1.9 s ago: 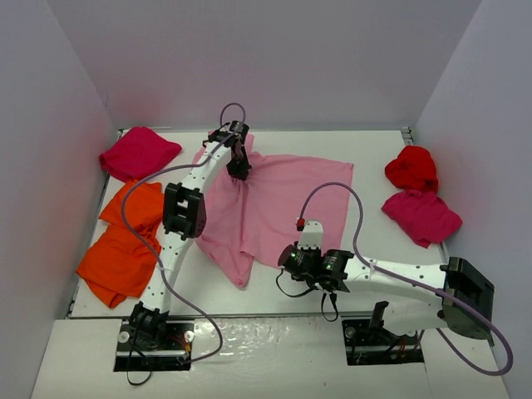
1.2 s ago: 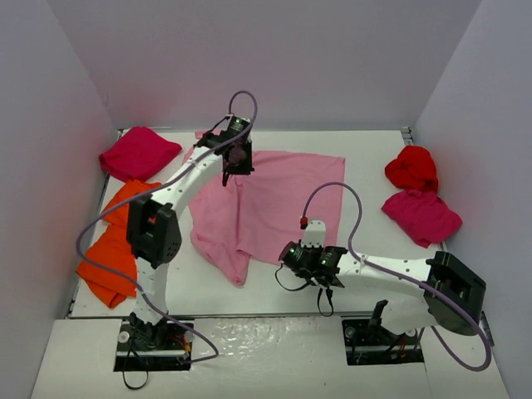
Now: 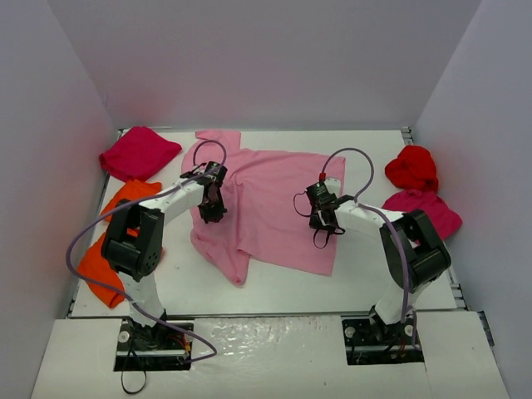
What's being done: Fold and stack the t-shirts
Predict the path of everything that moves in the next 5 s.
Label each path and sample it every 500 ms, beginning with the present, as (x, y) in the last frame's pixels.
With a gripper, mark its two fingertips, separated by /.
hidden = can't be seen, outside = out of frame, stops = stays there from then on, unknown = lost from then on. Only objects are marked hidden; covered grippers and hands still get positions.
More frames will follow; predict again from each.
light pink t-shirt: (259, 206) (268, 206) (273, 206) (273, 206) (272, 207) (271, 205) (270, 201) (272, 197) stops
robot's left gripper: (215, 221)/(217, 220) (217, 230)/(219, 230) (207, 235)/(209, 234) (202, 230)/(204, 229) (200, 213)/(202, 212) (187, 241)/(188, 240) (187, 251)/(189, 250) (186, 252)/(188, 251) (200, 234)/(202, 233) (220, 227)/(222, 226) (220, 226)/(222, 225)
robot's right gripper: (317, 226)/(320, 226) (329, 218)/(332, 219) (354, 219)/(356, 219) (351, 214)/(353, 214) (265, 205)/(268, 204) (252, 195)/(254, 194) (246, 180)/(248, 179) (249, 185)/(255, 183) (288, 202)/(290, 201) (317, 218)/(319, 218) (328, 231)/(331, 231)

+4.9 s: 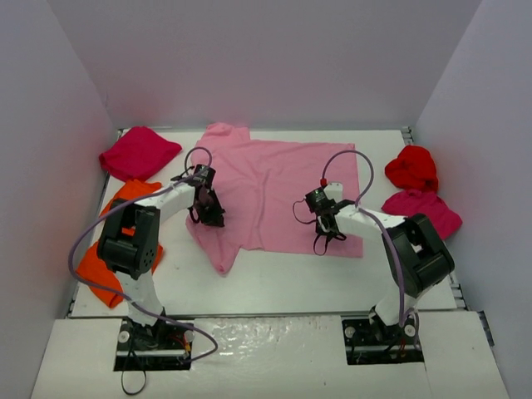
robot's left gripper: (221, 225)/(223, 225) (223, 228)/(224, 227) (218, 228)/(220, 227) (215, 227)/(217, 226) (221, 201)/(223, 200) (163, 222)/(165, 221) (168, 245)/(170, 244) (177, 247)/(179, 246) (165, 257)/(167, 256) stops
robot's right gripper: (328, 231)/(330, 231) (332, 229)/(334, 229) (340, 228)/(343, 229) (334, 221)/(340, 223) (243, 225)/(256, 222) (202, 242)/(214, 236) (188, 261)/(199, 254) (188, 257)/(198, 251) (194, 248)/(203, 242) (195, 252)/(205, 246) (199, 249)/(204, 245)

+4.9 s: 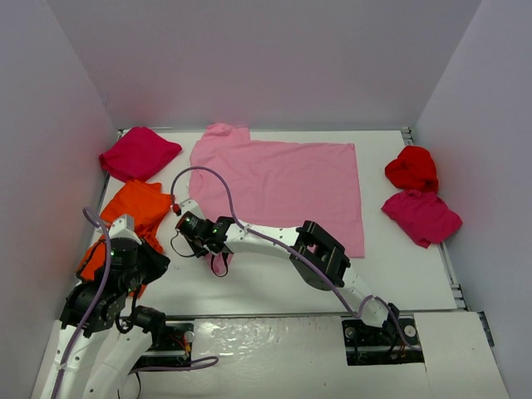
robot's right gripper: (198, 249)/(204, 245) (201, 247)/(203, 245) (199, 249)/(202, 247) (200, 248)/(204, 245) (200, 244)/(203, 242) stops

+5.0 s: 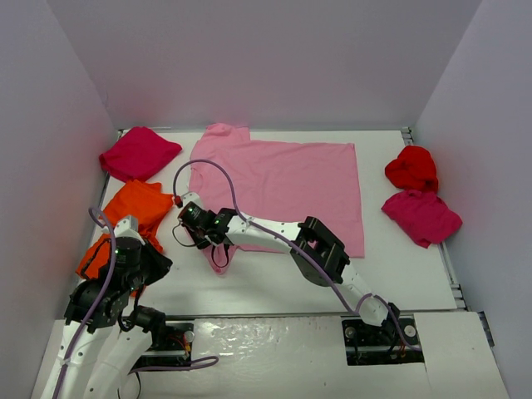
robot's left gripper: (167, 262)/(169, 260) (167, 261)/(169, 260) (169, 262)/(171, 261) (166, 270)/(168, 269) (161, 280)/(163, 279) (176, 251)/(178, 250) (203, 223)/(204, 222) (202, 211)/(204, 210) (187, 211)/(188, 210) (110, 253)/(111, 251) (123, 265)/(125, 263)
robot's right gripper: (199, 242)/(202, 240) (199, 243)/(202, 241) (187, 245)/(189, 243) (173, 278)/(175, 276) (174, 294)/(183, 284) (212, 248)/(215, 246) (278, 205)/(281, 205) (235, 258)/(237, 257) (194, 258)/(197, 257) (183, 280)/(185, 278) (167, 284)/(169, 282)

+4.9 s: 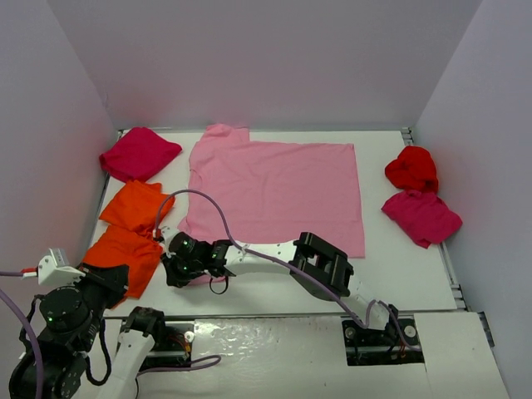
robot's left gripper: (123, 265)/(125, 263) (124, 265)/(126, 263) (127, 264)/(129, 263) (128, 264)/(130, 263) (133, 264)/(134, 262) (127, 256)/(129, 255) (123, 269)/(125, 268) (119, 298)/(120, 296) (117, 299)/(119, 298) (109, 304)/(111, 303) (107, 305)/(108, 304)
robot's right gripper: (168, 284)/(169, 282) (169, 283)/(171, 281) (173, 279)/(175, 277) (173, 286)/(174, 284) (173, 300)/(175, 298) (170, 266)/(185, 256) (146, 156)/(176, 155) (163, 193)/(193, 191) (145, 205)/(177, 196) (145, 201)/(177, 191) (155, 204)/(189, 193)

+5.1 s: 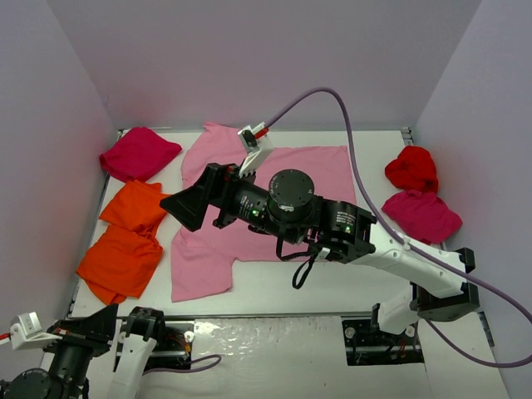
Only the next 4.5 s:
robot's left gripper: (113, 303)/(114, 302) (126, 288)/(128, 286) (135, 280)/(137, 279) (169, 285)/(171, 284) (183, 278)/(185, 277) (160, 240)/(162, 239) (163, 261)/(165, 260) (172, 258)/(174, 257) (178, 259)/(180, 258) (182, 261)/(184, 260)
robot's right gripper: (160, 201)/(194, 192) (215, 186)/(249, 183) (214, 216)/(222, 214) (194, 205)/(196, 205) (201, 208)/(203, 208) (204, 209)/(206, 208) (204, 210)/(205, 209) (204, 212)/(206, 212) (204, 213)/(205, 213) (199, 205)/(201, 205)

